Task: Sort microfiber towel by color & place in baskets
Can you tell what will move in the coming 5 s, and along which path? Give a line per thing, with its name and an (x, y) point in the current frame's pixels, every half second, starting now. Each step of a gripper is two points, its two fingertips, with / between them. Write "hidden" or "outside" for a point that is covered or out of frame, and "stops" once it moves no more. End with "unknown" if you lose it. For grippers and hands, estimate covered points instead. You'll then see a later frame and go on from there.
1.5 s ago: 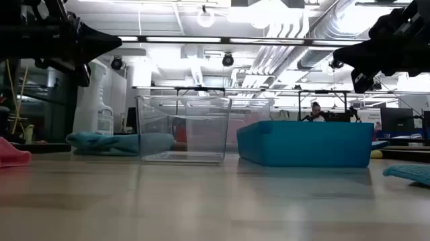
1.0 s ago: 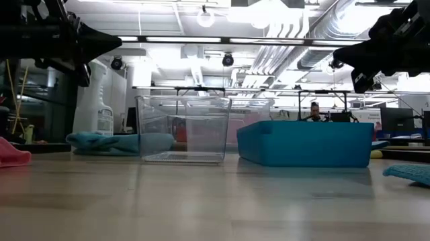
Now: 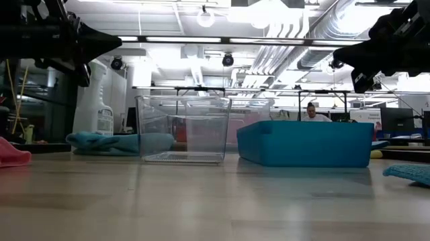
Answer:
blue microfiber towel: (343, 143) (343, 143) (343, 143) (343, 143) (343, 143) (343, 143) (343, 143) (340, 137) (323, 95) (282, 59) (241, 48)
robot's right gripper: (334, 56)/(334, 56) (334, 56)/(334, 56) (334, 56)/(334, 56) (331, 32)/(331, 32) (313, 32)/(314, 33) (313, 115)/(333, 117) (314, 137)/(336, 137) (325, 142)/(328, 142) (316, 52)/(316, 52) outside outside

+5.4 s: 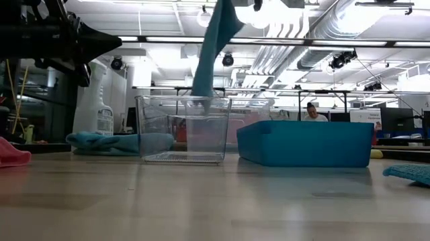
blue microfiber towel: (215, 48) (235, 79) (242, 102) (230, 119) (228, 123) (219, 131) stops
blue microfiber towel: (414, 174) (414, 174) (414, 174) (414, 174) (414, 174) (414, 174) (414, 174) (414, 174) (414, 174) (413, 176) (384, 64)
robot's right gripper: outside (249, 21)/(249, 21) (234, 45)/(234, 45) (223, 75)/(223, 75) (232, 77)/(242, 81) (252, 38)/(259, 55) outside/(344, 10) outside outside outside outside

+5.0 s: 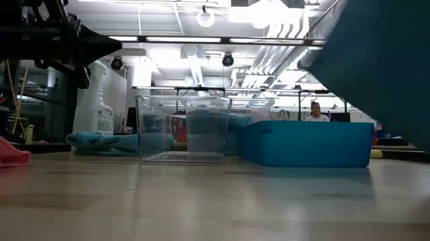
blue microfiber towel: (384, 64) (218, 17) (236, 39) (243, 61) (238, 80) (217, 96) (232, 109) (234, 110) (235, 111) (236, 119) (236, 121)
robot's left gripper: (123, 46)/(123, 46) (123, 47)/(123, 46) (123, 47)/(123, 46) (123, 47)/(123, 46) (123, 47)/(123, 46) (123, 47)/(123, 46) (123, 47)/(123, 46) (123, 48)/(123, 47) (123, 46)/(123, 46) (122, 35)/(121, 34) (133, 10)/(133, 9)
robot's right gripper: outside outside outside (230, 4)/(230, 4) (228, 27)/(228, 27) (222, 58)/(222, 58) (234, 82)/(234, 82) (234, 84)/(235, 85) (223, 70)/(235, 85) (238, 76)/(256, 89) (236, 53)/(250, 68)

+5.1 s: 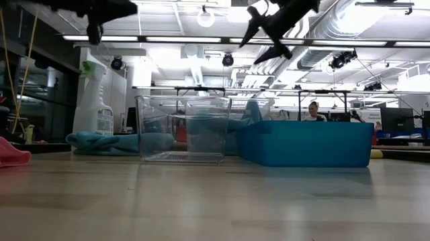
blue microfiber towel: (120, 144) (120, 144) (118, 141) (116, 139) (138, 125) (193, 95) (237, 73) (233, 88) (231, 96) (229, 104) (227, 111)
robot's left gripper: (139, 15)/(139, 12) (116, 96)/(117, 96) (121, 132)/(119, 136) (118, 149)/(116, 151) (133, 85)/(133, 85) (193, 4)/(193, 4) (222, 39)/(222, 39) (225, 54)/(225, 54) (235, 79)/(235, 79) (218, 96)/(218, 96) (220, 98)/(224, 97)
robot's right gripper: (240, 48)/(254, 63) (275, 24)/(290, 40) (284, 19)/(299, 35) (283, 18)/(299, 35) (283, 19)/(299, 35) (281, 17)/(297, 33) (282, 17)/(297, 33) (282, 18)/(298, 33) (283, 20)/(299, 34) (280, 15)/(295, 30) (277, 11)/(292, 27)

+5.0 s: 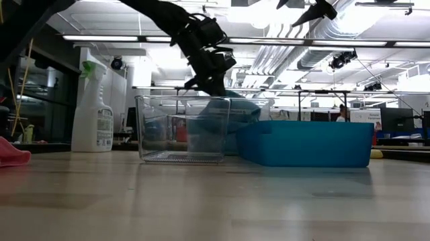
blue microfiber towel: (227, 111) (227, 111) (227, 113) (226, 118) (225, 121) stops
yellow microfiber towel: (341, 152) (341, 152) (341, 152) (341, 152) (341, 152) (341, 152) (341, 152) (341, 152) (341, 152) (347, 151) (312, 69)
robot's left gripper: (220, 98)/(224, 97) (217, 84)/(227, 78) (184, 50)/(194, 46) (162, 31)/(172, 23) (161, 30)/(170, 22) (158, 21)/(167, 12) (174, 32)/(182, 21) (182, 20)/(189, 7) (186, 11)/outside outside outside
robot's right gripper: (277, 11)/(292, 27) (274, 8)/(289, 24) (228, 28)/(241, 47) (209, 88)/(226, 101) (208, 121)/(225, 132) (208, 66)/(220, 80) (270, 73)/(285, 81) (313, 127)/(335, 134) (311, 152)/(332, 153) (328, 150)/(330, 150) (302, 42)/(302, 42)

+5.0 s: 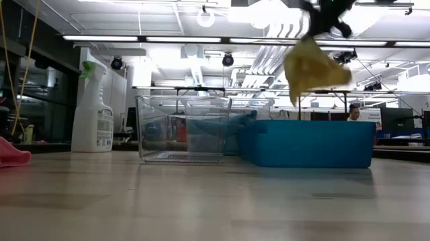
yellow microfiber towel: (312, 69) (225, 25) (262, 53) (299, 81) (321, 97) (325, 97) (323, 105) (303, 119) (292, 125) stops
robot's right gripper: (302, 42)/(302, 42) outside (222, 10)/(222, 10) (294, 39)/(294, 39) (321, 73)/(321, 73) (290, 56)/(290, 56) (300, 60)/(300, 60) (282, 89)/(282, 89) (282, 105)/(284, 106) (282, 88)/(295, 97) (289, 73)/(300, 82)

